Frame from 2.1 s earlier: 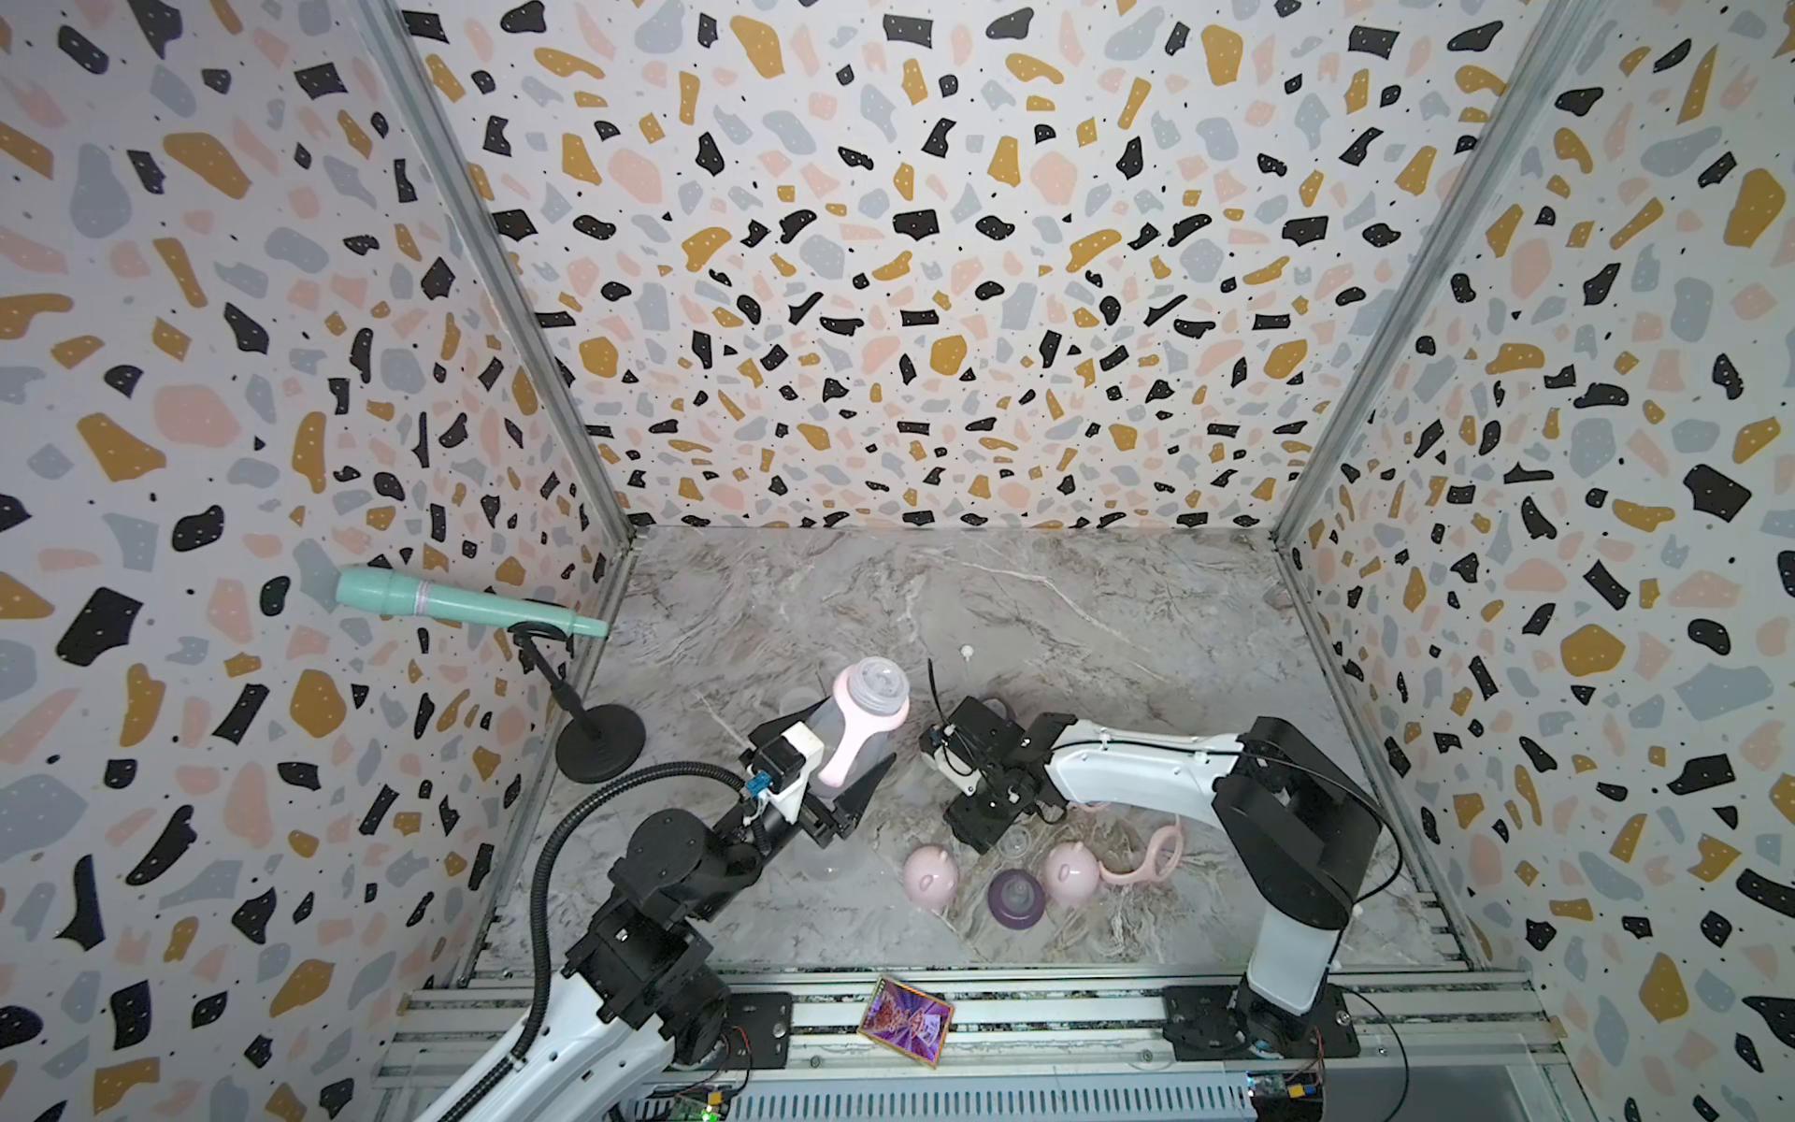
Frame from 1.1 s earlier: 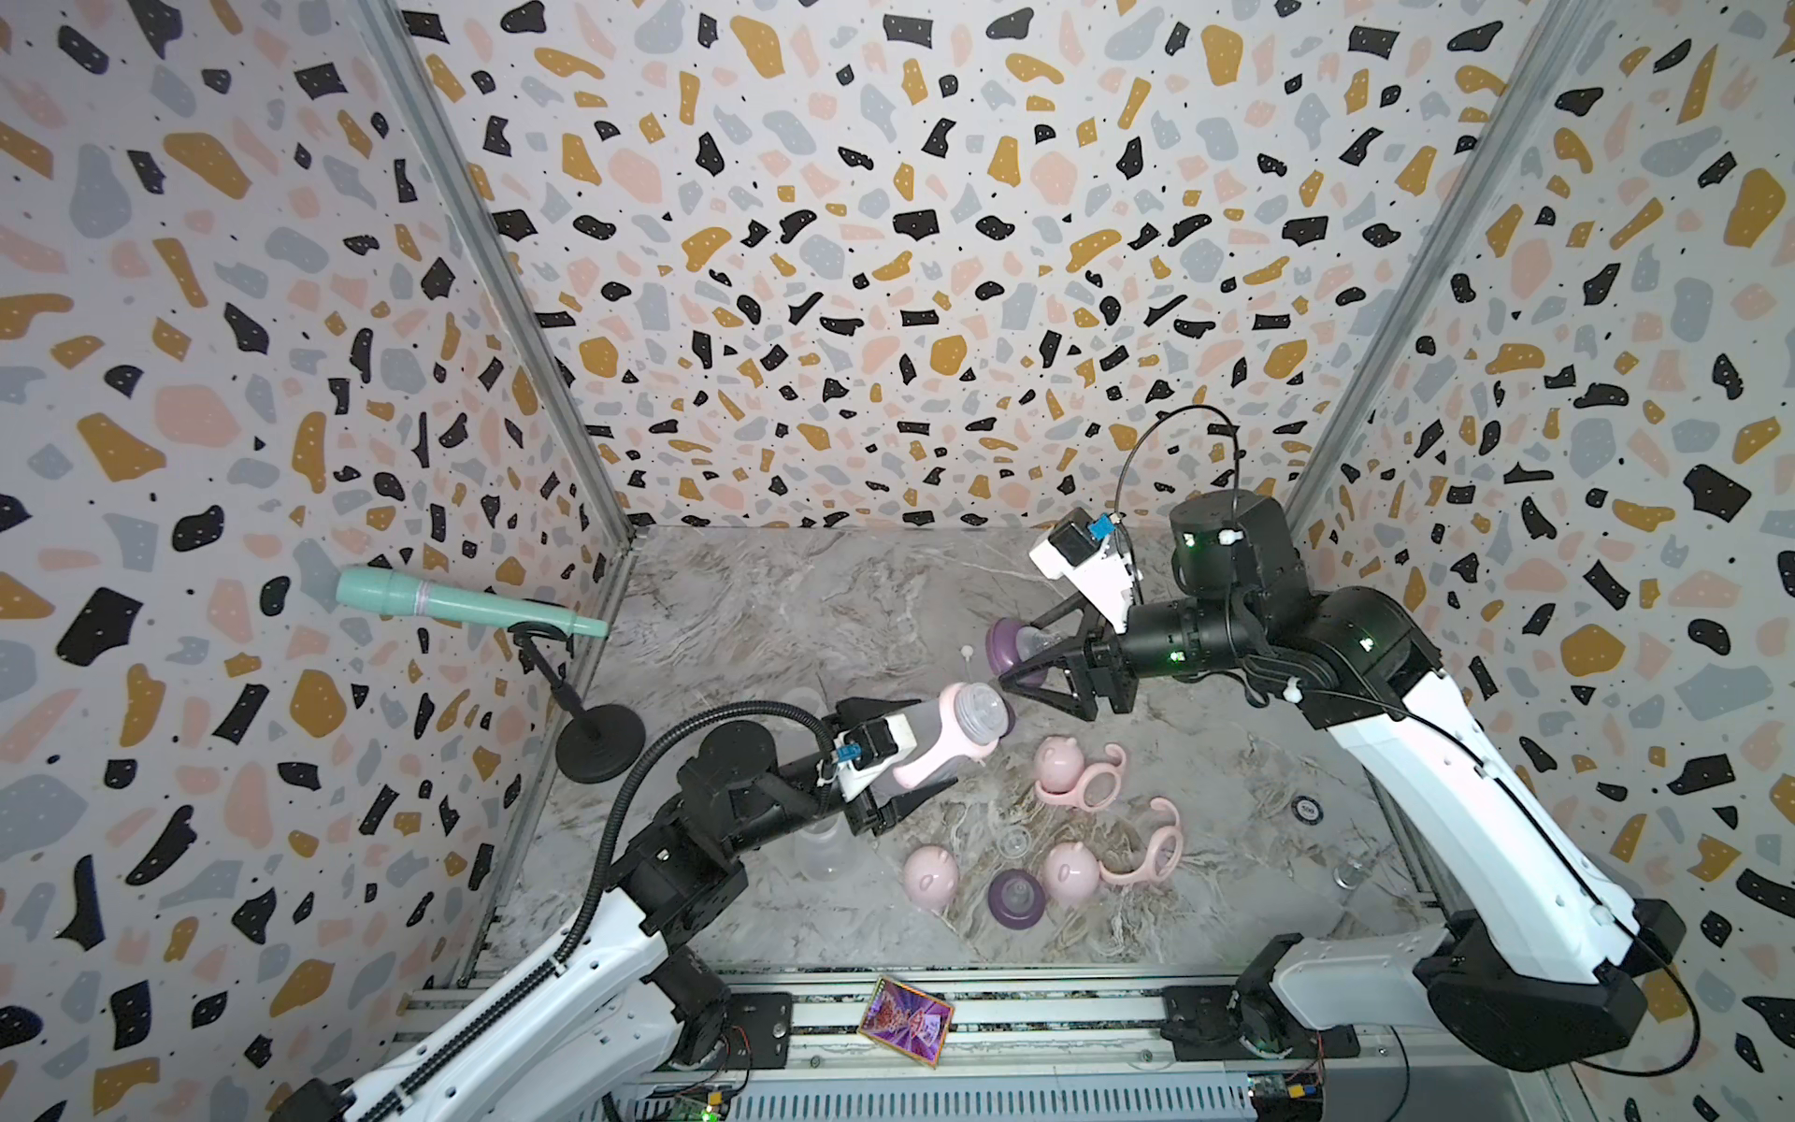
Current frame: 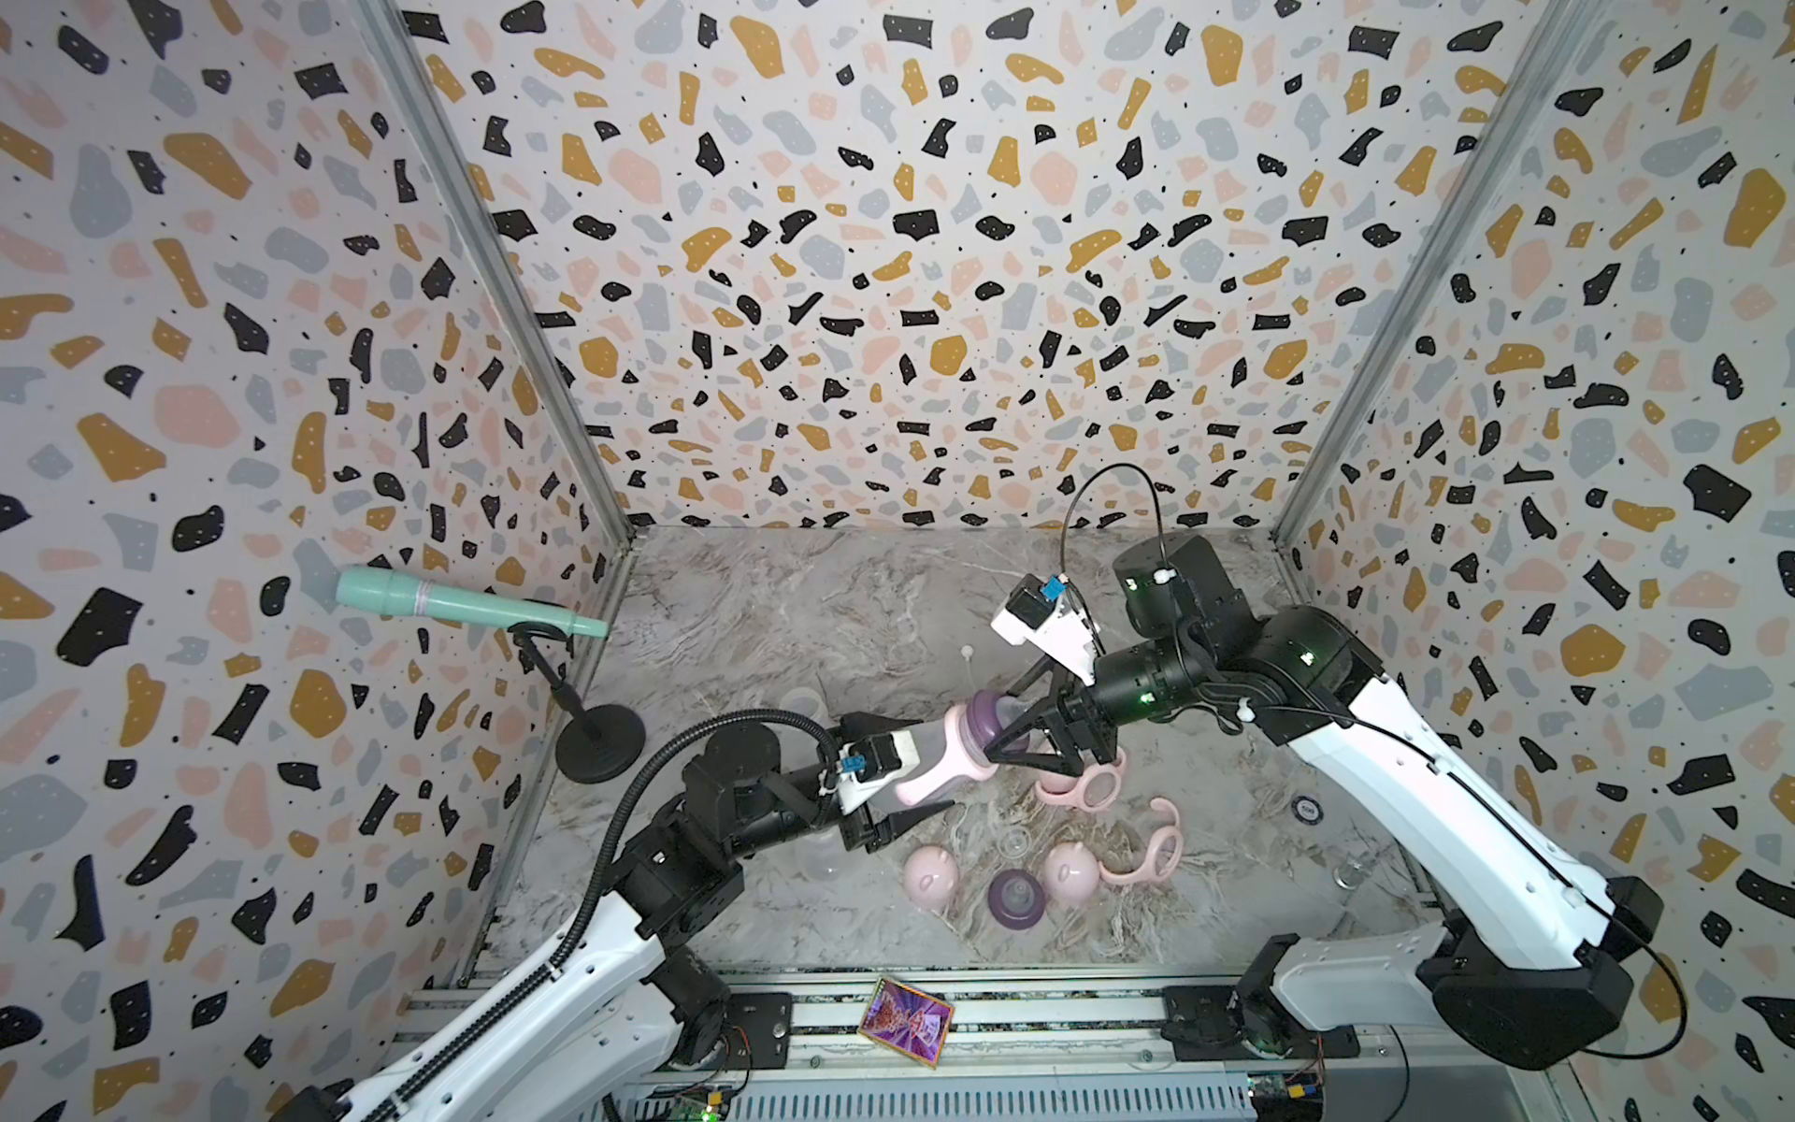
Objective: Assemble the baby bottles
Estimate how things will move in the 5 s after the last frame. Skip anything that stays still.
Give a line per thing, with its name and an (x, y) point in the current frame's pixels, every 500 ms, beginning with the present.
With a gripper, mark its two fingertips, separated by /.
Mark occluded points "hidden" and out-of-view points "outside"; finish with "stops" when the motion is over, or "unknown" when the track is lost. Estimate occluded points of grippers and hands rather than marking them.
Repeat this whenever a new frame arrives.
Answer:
clear baby bottle with pink handles: (931, 755) (924, 762) (900, 721) (892, 703) (913, 737) (924, 781) (906, 762) (883, 725) (896, 693) (933, 726) (928, 726)
purple collar with nipple: (993, 724) (984, 735) (962, 698) (956, 683) (977, 722) (988, 767) (969, 746) (942, 706) (955, 664) (995, 704) (992, 704)
robot's left gripper: (925, 731)/(948, 800) (922, 743)/(942, 811) (867, 679)/(903, 736) (861, 653)/(898, 708) (913, 700)/(933, 768) (923, 757)/(930, 829) (913, 756)/(922, 828) (858, 701)/(889, 760) (876, 645)/(917, 704) (928, 693)/(951, 762) (921, 688)/(946, 758)
robot's right gripper: (988, 749)/(1002, 706) (977, 774)/(990, 732) (941, 704)/(956, 693) (934, 676)/(954, 669) (968, 753)/(985, 707) (977, 811)/(987, 753) (963, 815)/(973, 759) (915, 728)/(937, 716) (953, 671)/(986, 650) (999, 712)/(1020, 655) (972, 725)/(998, 678)

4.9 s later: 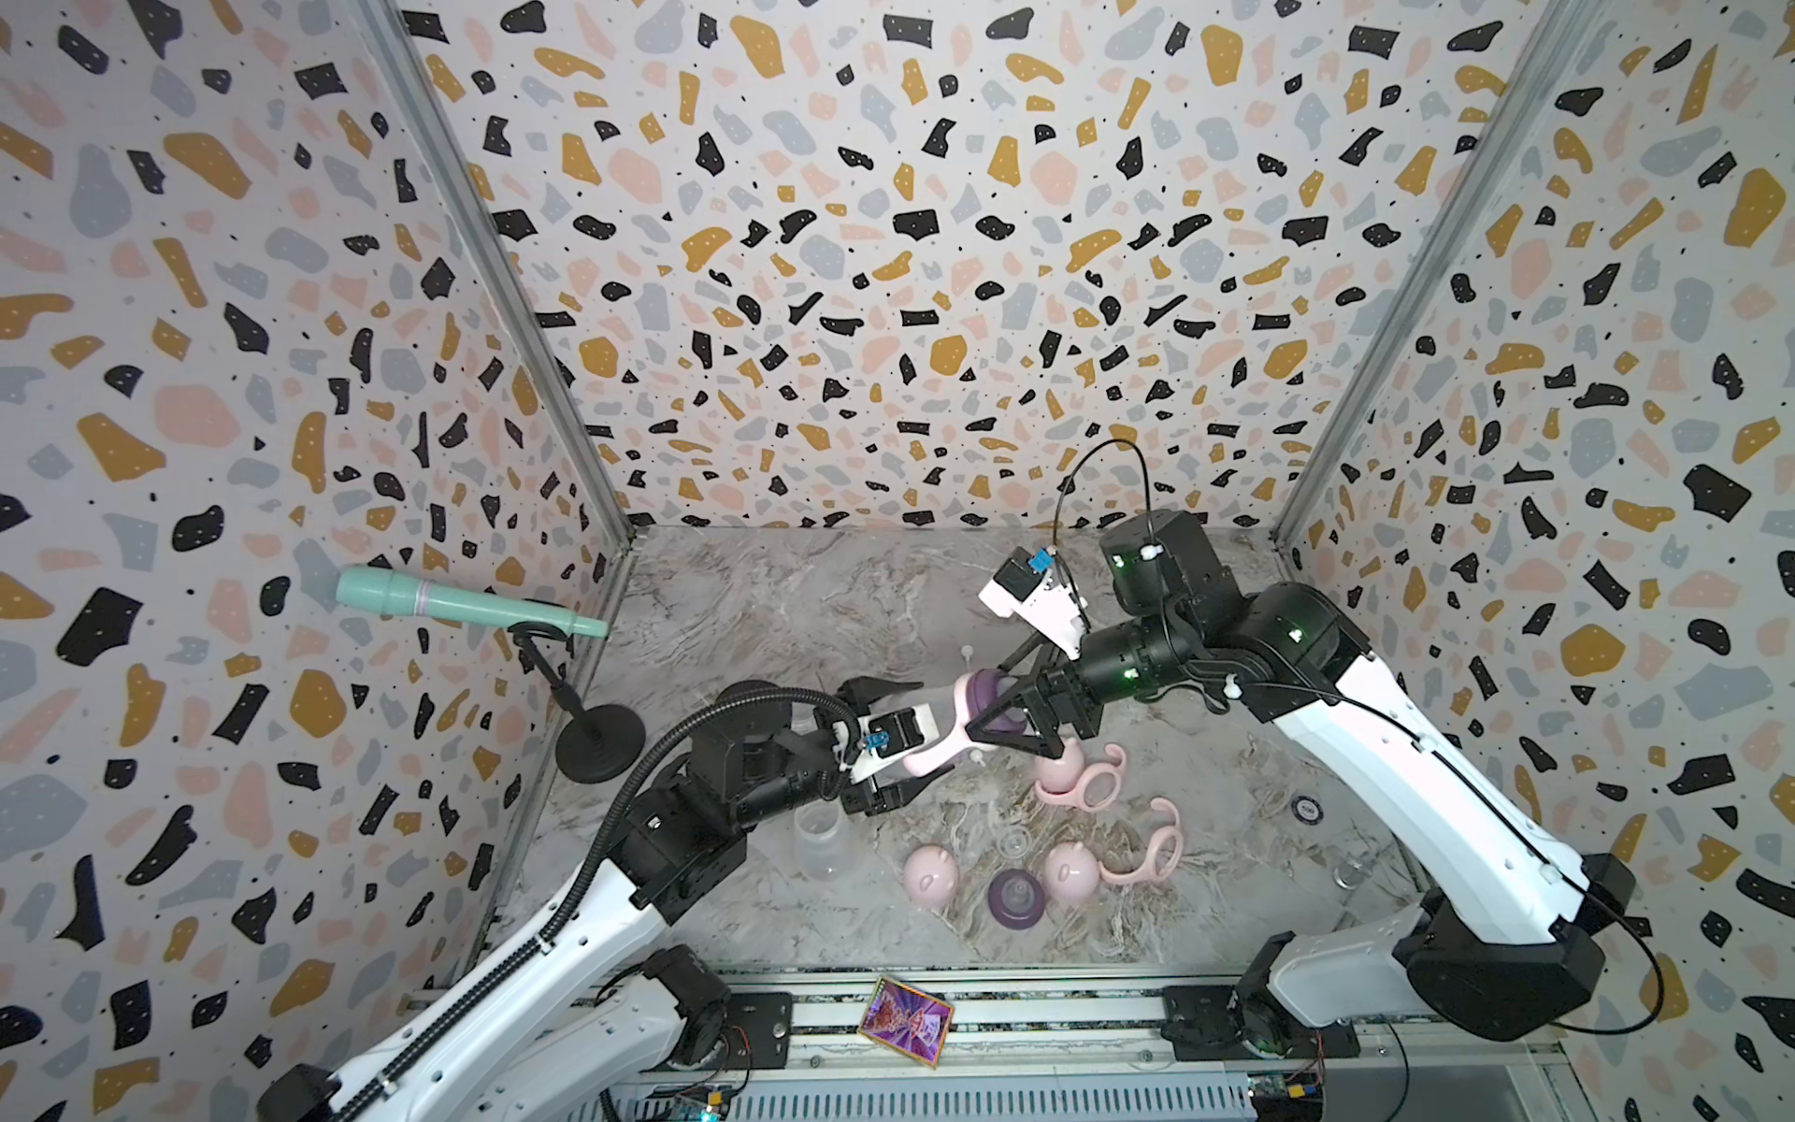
clear baby bottle with pink handles: (928, 726) (928, 724) (928, 724) (954, 760) (960, 766) (957, 769) (945, 760) (959, 763) (962, 763) (962, 763) (944, 750)
purple collar with nipple: (993, 704) (991, 702) (990, 701) (1027, 746) (1031, 752) (1024, 749) (1015, 731) (1027, 735) (1029, 729) (1038, 741) (1016, 719)
robot's left gripper: (924, 690)/(948, 760) (918, 684)/(943, 753) (916, 688)/(940, 756) (959, 727)/(963, 804) (970, 751)/(965, 827) (978, 767)/(965, 842) (951, 734)/(961, 810) (974, 749)/(970, 827) (979, 751)/(973, 827) (972, 753)/(967, 831) (960, 737)/(963, 819)
robot's right gripper: (969, 732)/(994, 681) (978, 720)/(1002, 682) (971, 721)/(992, 691) (1014, 776)/(1020, 717) (1017, 790)/(1015, 722) (1002, 794)/(994, 716) (995, 761)/(991, 693) (1021, 771)/(1003, 698) (1019, 771)/(1002, 693) (1026, 783)/(1007, 705) (998, 780)/(980, 700)

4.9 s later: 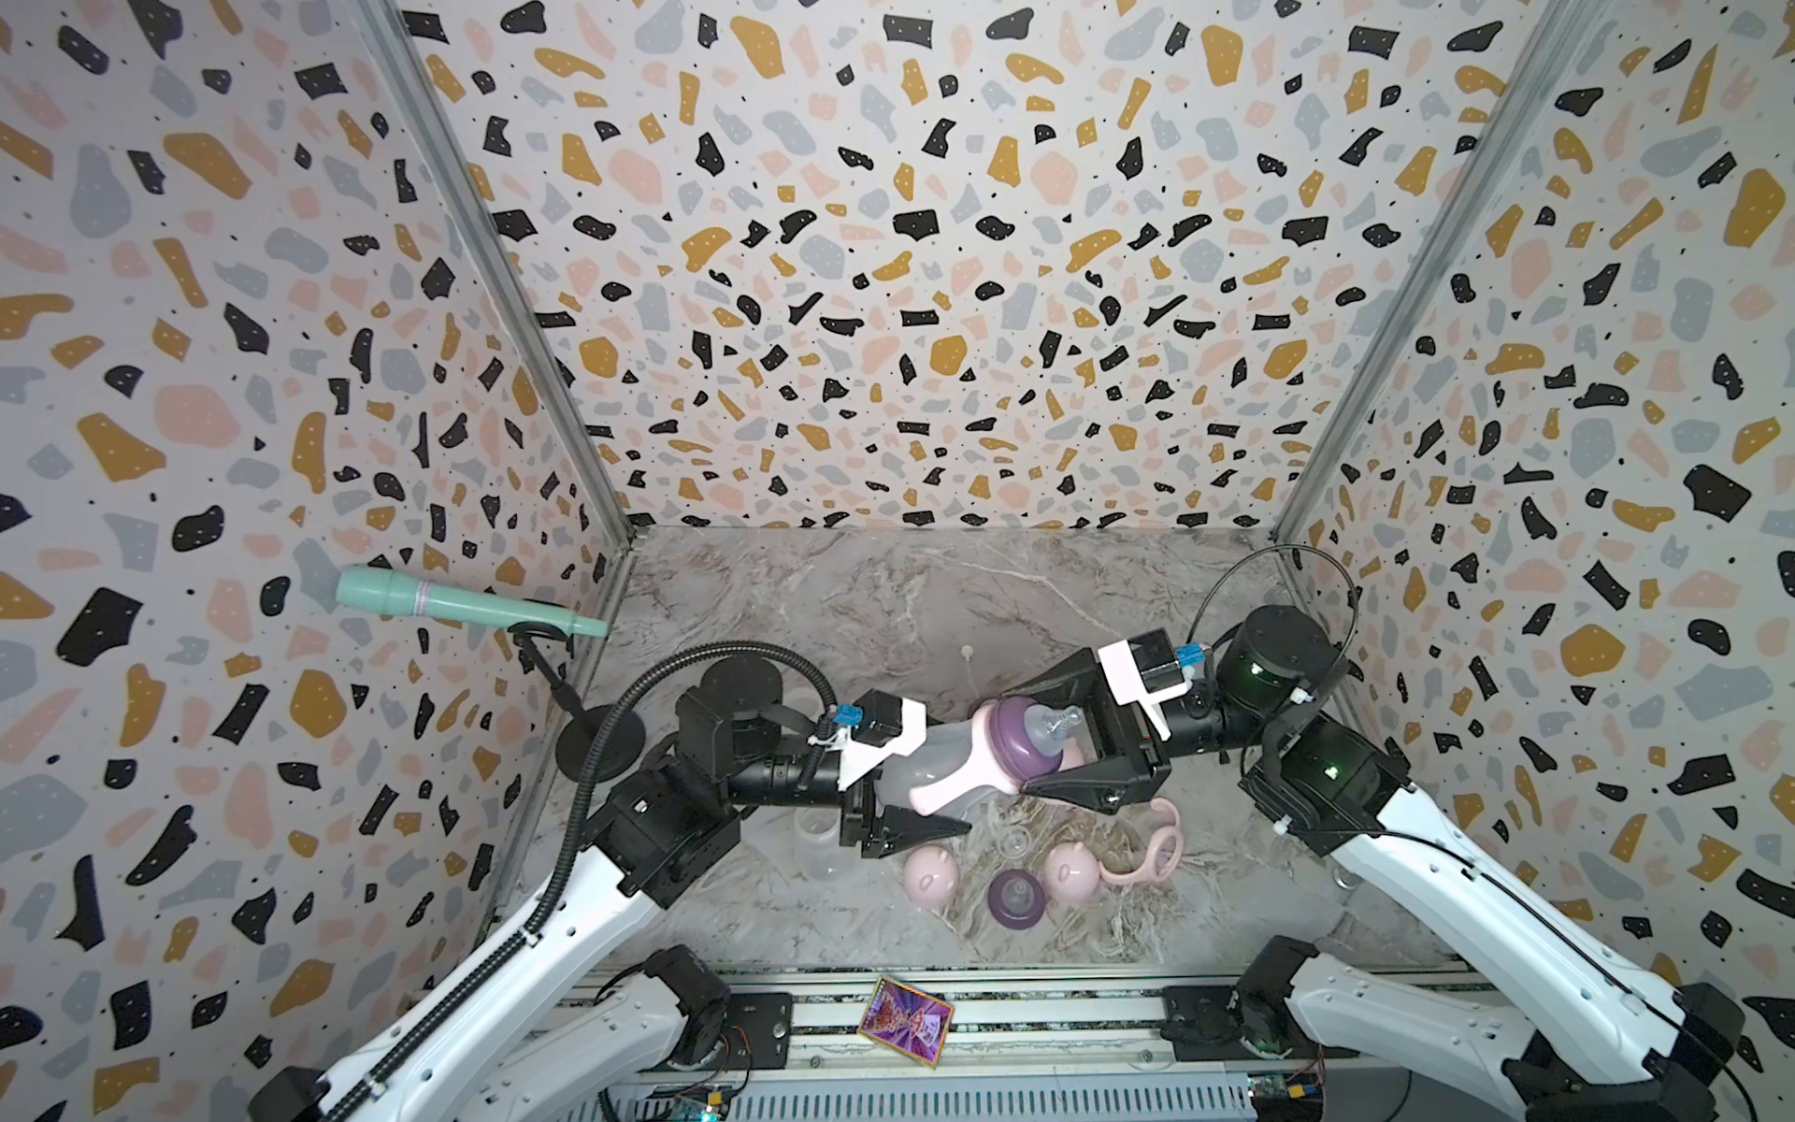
clear baby bottle with pink handles: (954, 760) (918, 723) (895, 698) (920, 734) (934, 756) (927, 753) (924, 750) (931, 772) (944, 796) stops
purple collar with nipple: (1029, 735) (979, 676) (948, 640) (980, 697) (999, 733) (992, 728) (988, 724) (1000, 748) (1021, 772) stops
robot's left gripper: (964, 744)/(965, 823) (927, 691)/(952, 766) (893, 664)/(935, 723) (932, 702)/(958, 770) (935, 736)/(952, 806) (923, 725)/(943, 793) (916, 720)/(937, 788) (923, 734)/(939, 805) (958, 767)/(952, 848) (953, 764)/(952, 843) (964, 777)/(955, 856)
robot's right gripper: (1011, 782)/(993, 705) (955, 724)/(955, 659) (920, 671)/(941, 628) (995, 697)/(1009, 633) (978, 723)/(997, 660) (976, 754)/(997, 714) (965, 744)/(985, 716) (977, 762)/(989, 729) (1013, 809)/(1004, 740) stops

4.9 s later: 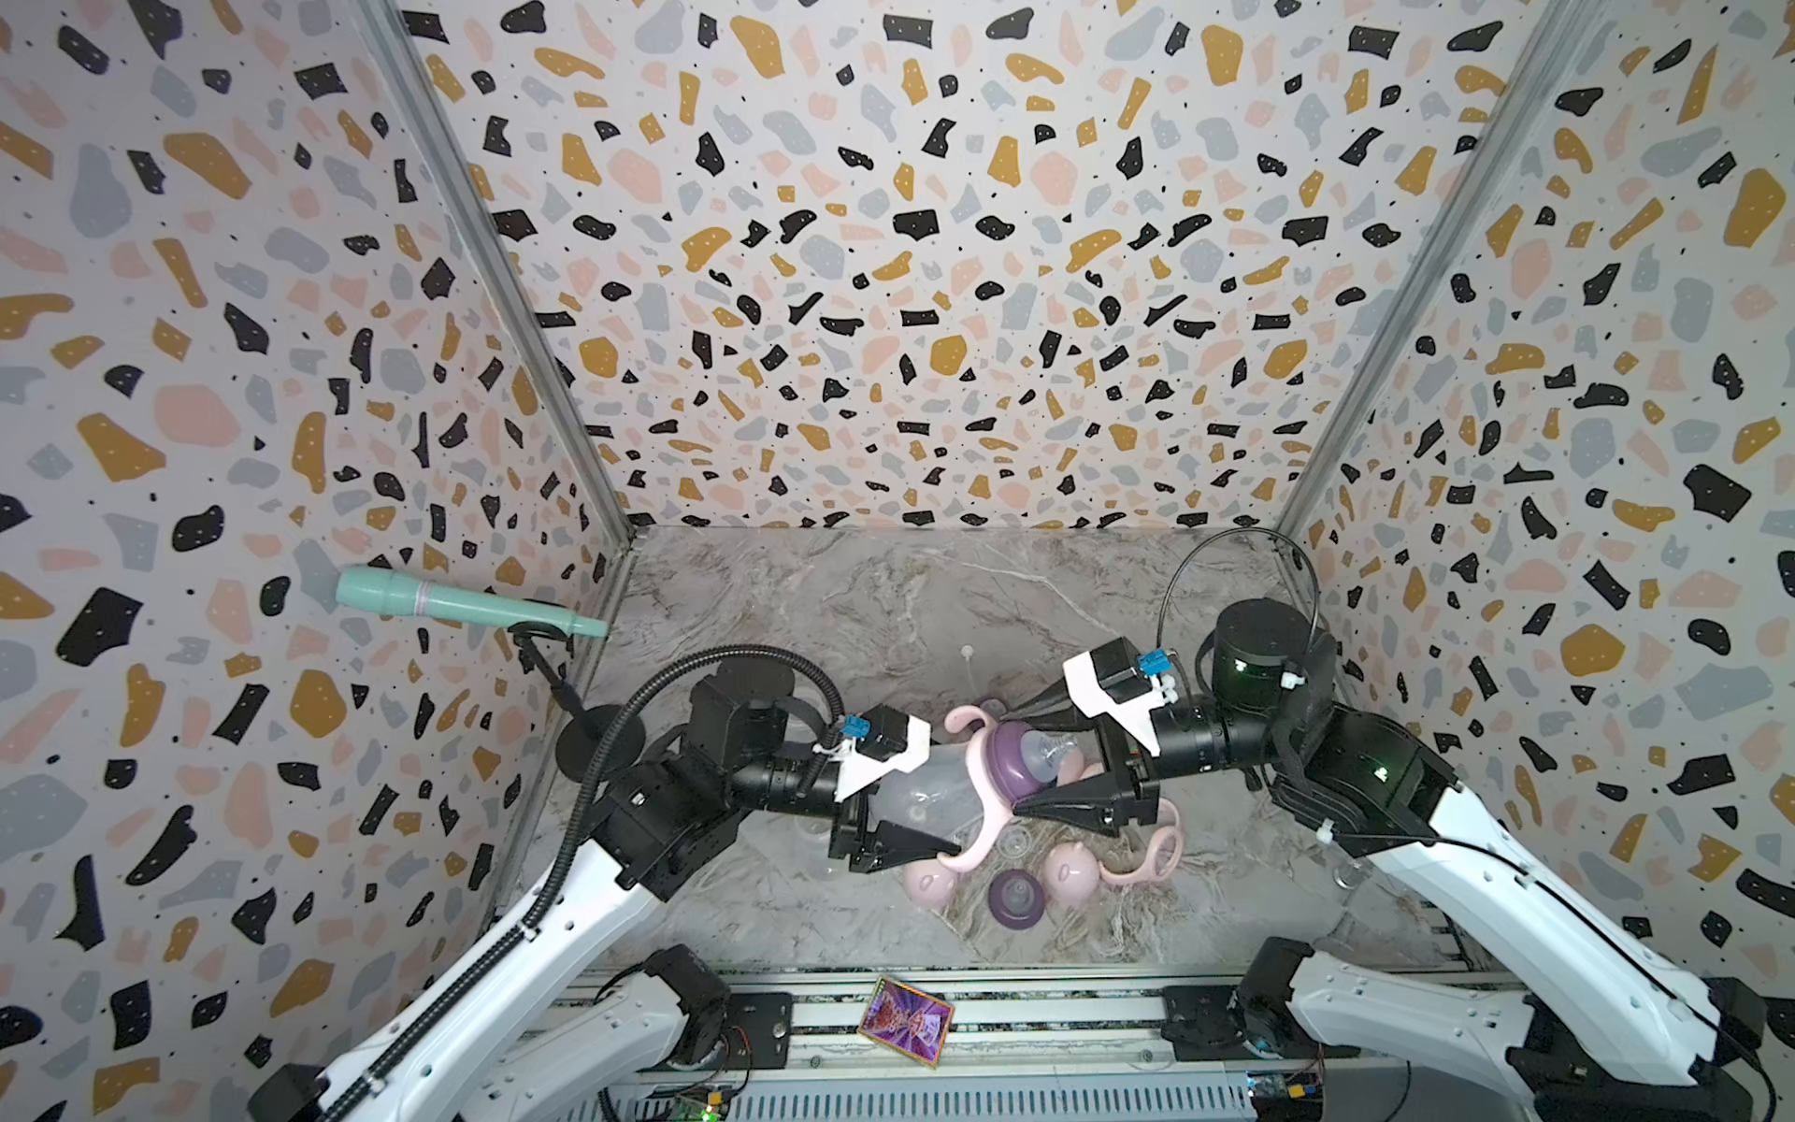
clear baby bottle with pink handles: (942, 791) (945, 786) (948, 783) (923, 766) (894, 715) (899, 703) (932, 752) (934, 766) (934, 766) (926, 759) (885, 709)
purple collar with nipple: (1024, 760) (1027, 753) (1029, 746) (998, 730) (958, 682) (956, 676) (994, 727) (999, 740) (1001, 743) (994, 738) (950, 683)
robot's left gripper: (961, 769)/(955, 848) (966, 782)/(954, 861) (965, 762)/(963, 838) (928, 742)/(942, 818) (856, 659)/(899, 716) (859, 649)/(900, 706) (927, 718)/(943, 790) (931, 730)/(943, 803) (931, 730)/(943, 803) (915, 720)/(932, 792) (870, 683)/(902, 745)
robot's right gripper: (1003, 801)/(993, 726) (1023, 810)/(1001, 733) (1009, 790)/(1000, 712) (979, 780)/(967, 711) (921, 671)/(934, 657) (956, 664)/(987, 630) (980, 756)/(993, 683) (995, 759)/(1007, 693) (996, 775)/(1002, 722) (983, 760)/(987, 723) (952, 703)/(958, 692)

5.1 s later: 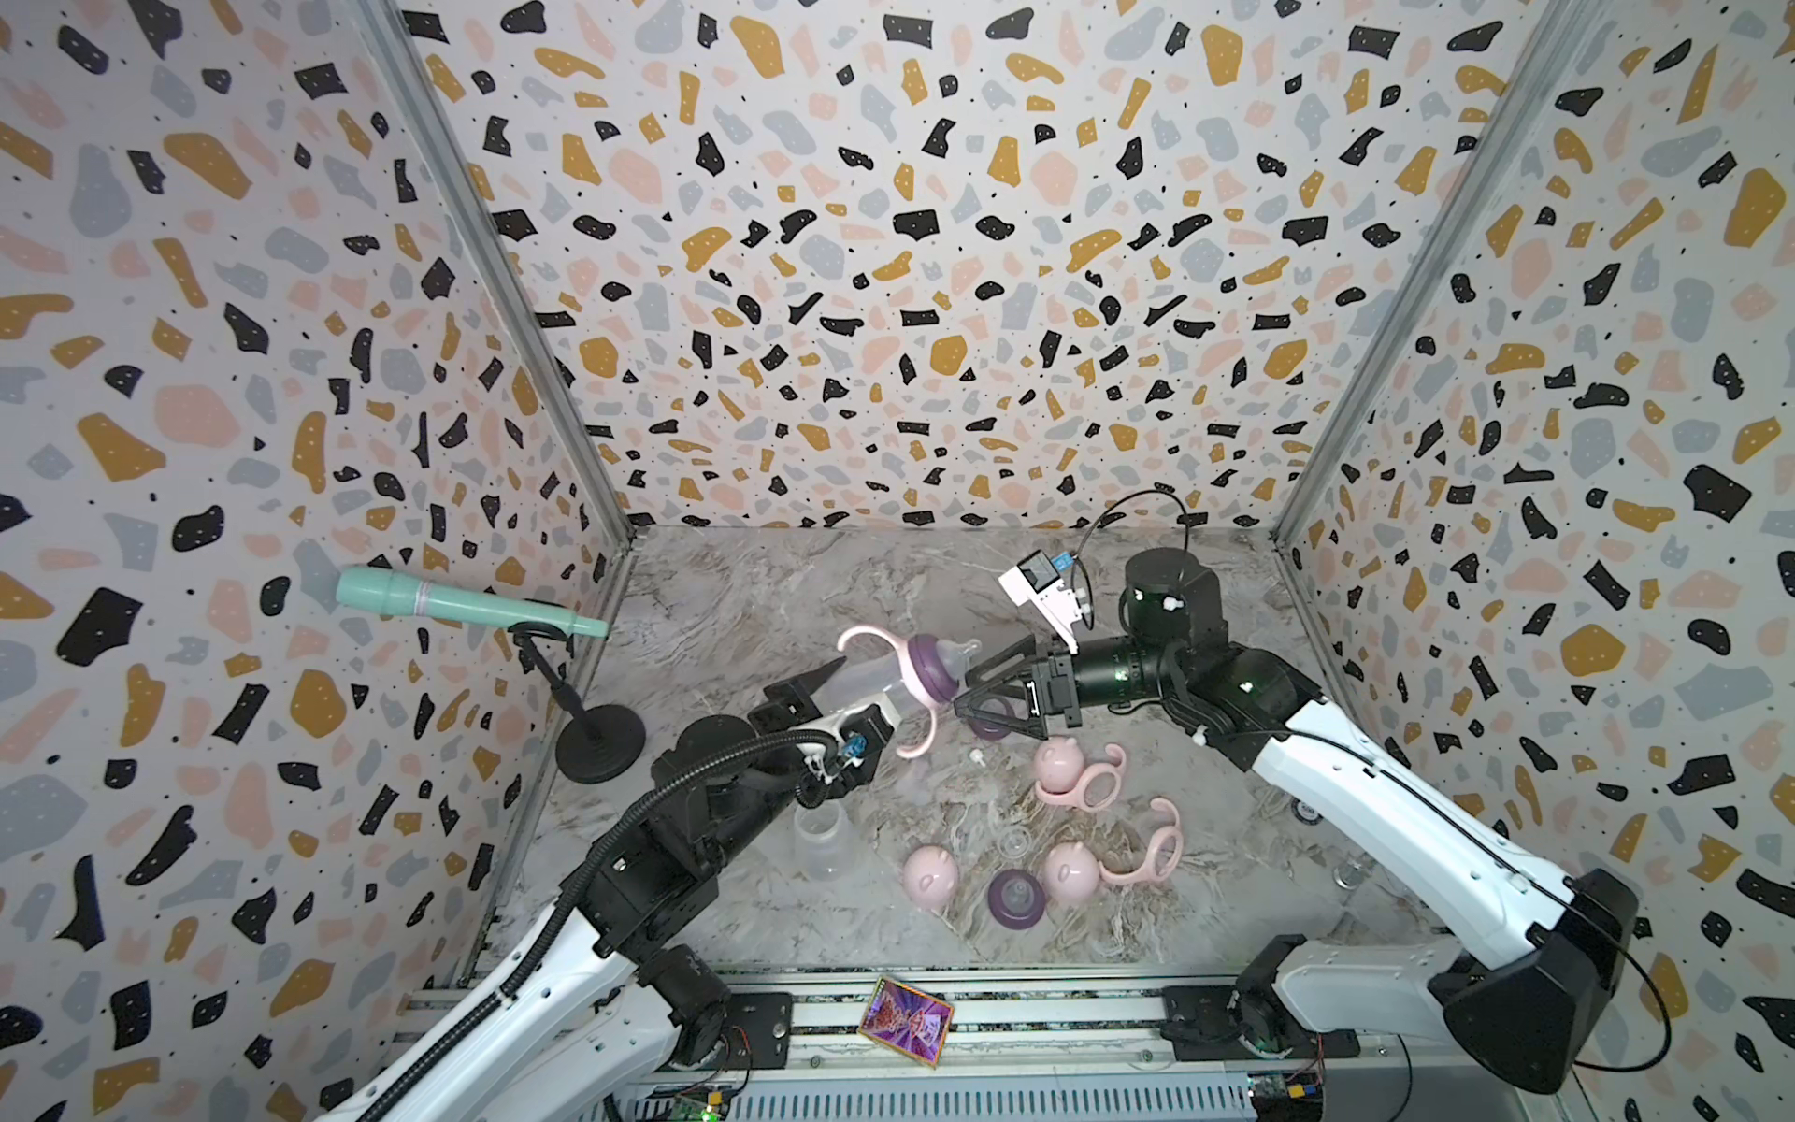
clear baby bottle with pink handles: (872, 693) (878, 687) (890, 691) (902, 695) (936, 690) (1056, 650) (1080, 642) (1080, 642) (1080, 642) hidden (1080, 642)
purple collar with nipple: (937, 665) (940, 656) (950, 659) (960, 662) (985, 658) (1071, 624) (1082, 624) (1080, 626) (1080, 626) hidden (1080, 626)
robot's left gripper: (851, 663)/(889, 721) (856, 657)/(898, 714) (863, 660)/(904, 719) (871, 669)/(910, 728) (854, 656)/(912, 728) (807, 656)/(884, 696) (776, 669)/(858, 694) (776, 678)/(857, 703) stops
robot's right gripper: (955, 705)/(966, 682) (952, 708)/(969, 666) (910, 697)/(929, 666) (907, 672)/(927, 645) (964, 630)/(989, 611) (1061, 598)/(1104, 585) (1055, 625)/(1096, 611) (1057, 625)/(1097, 609) (1049, 633)/(1102, 613) (1040, 641)/(1100, 614) (1042, 773)/(1089, 750)

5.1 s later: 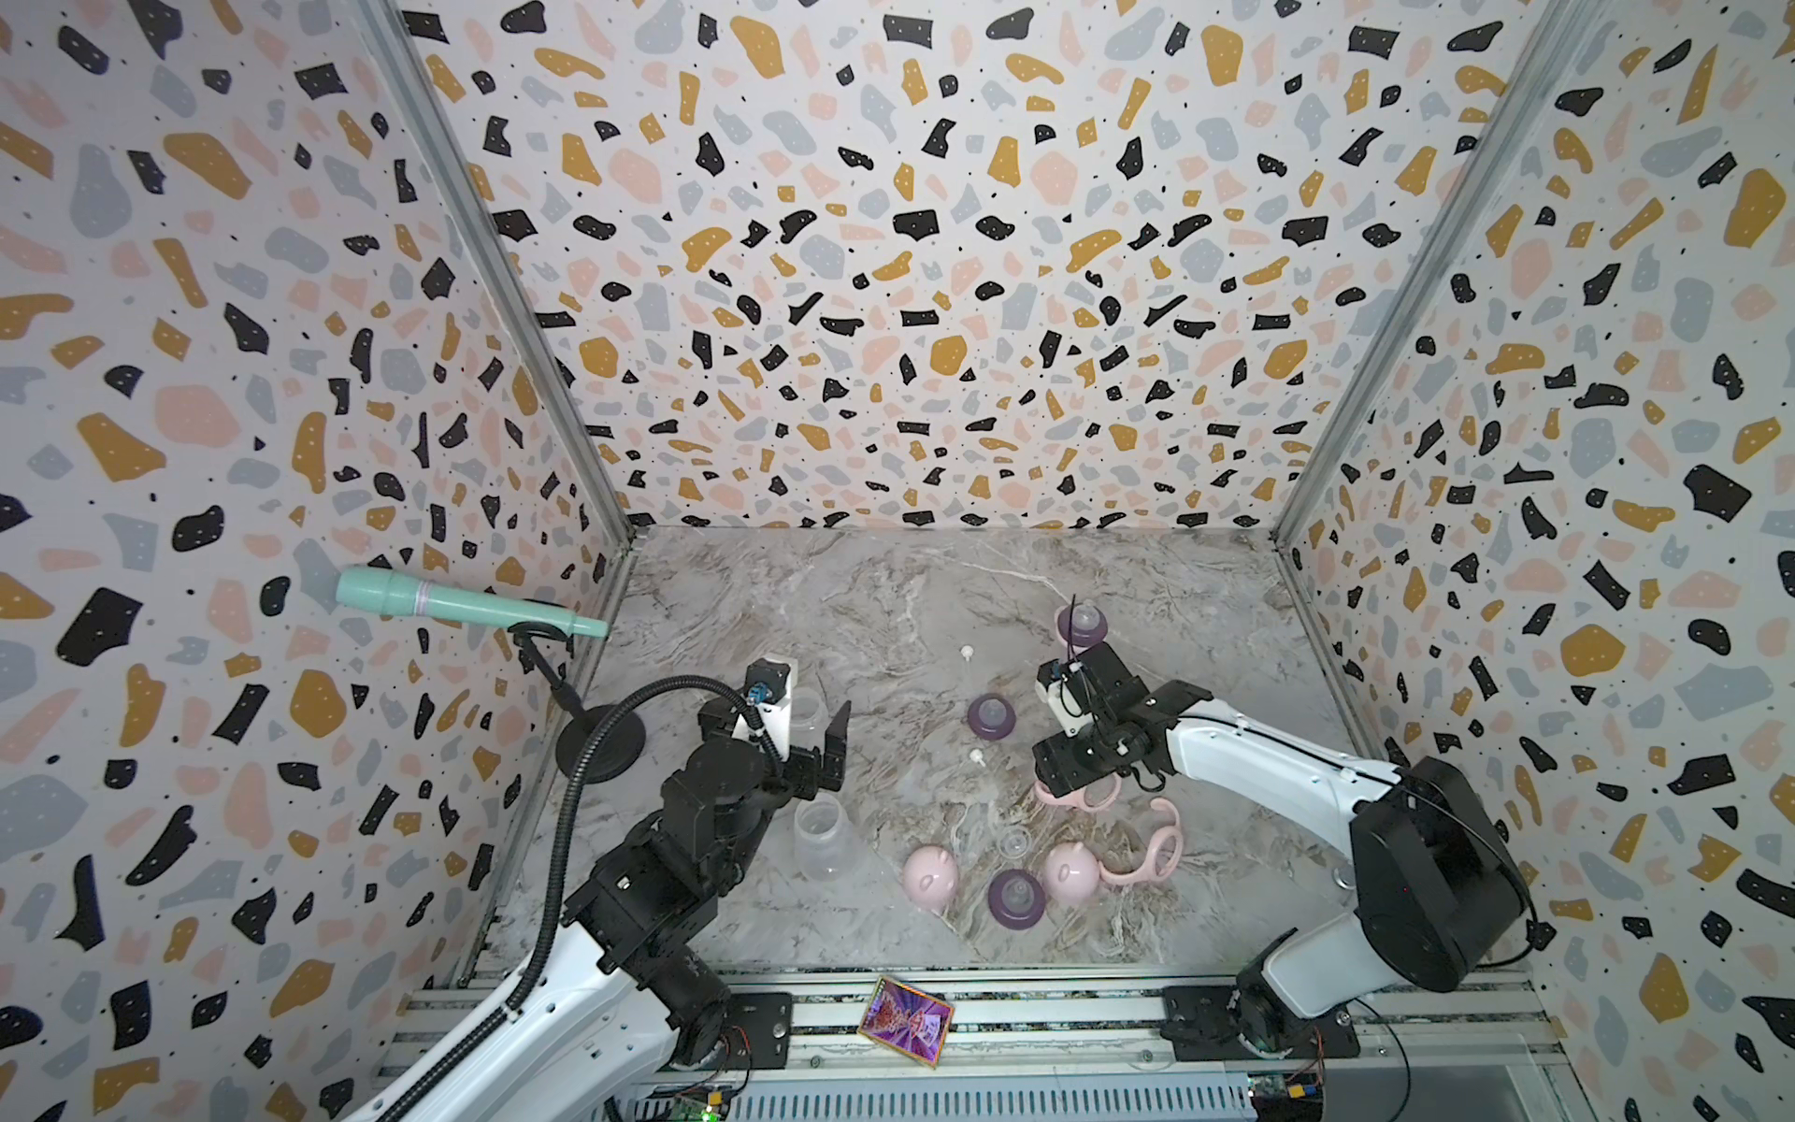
pink dome cap: (1057, 763) (1057, 763) (1057, 752) (1060, 623) (1083, 595) (1083, 604) (1083, 606) (1083, 608) (1083, 609) hidden hidden
robot's left gripper: (764, 684)/(846, 704) (769, 686)/(850, 707) (775, 687)/(855, 711) (781, 690)/(860, 716) (795, 689)/(872, 717) (818, 681)/(891, 714) (831, 671)/(903, 707) (839, 672)/(909, 709) (901, 595)/(963, 612) (1034, 539)/(1080, 546) (1061, 562)/(1099, 567)
robot's right gripper: (1039, 773)/(1086, 751) (1033, 765)/(1077, 746) (1038, 766)/(1074, 749) (1055, 595)/(1094, 582) (1064, 601)/(1101, 589) (1066, 603)/(1103, 591) (1065, 608)/(1103, 596) (1060, 615)/(1107, 600) (1097, 560)/(1143, 550) (1098, 564)/(1120, 560) (1093, 569)/(1110, 566)

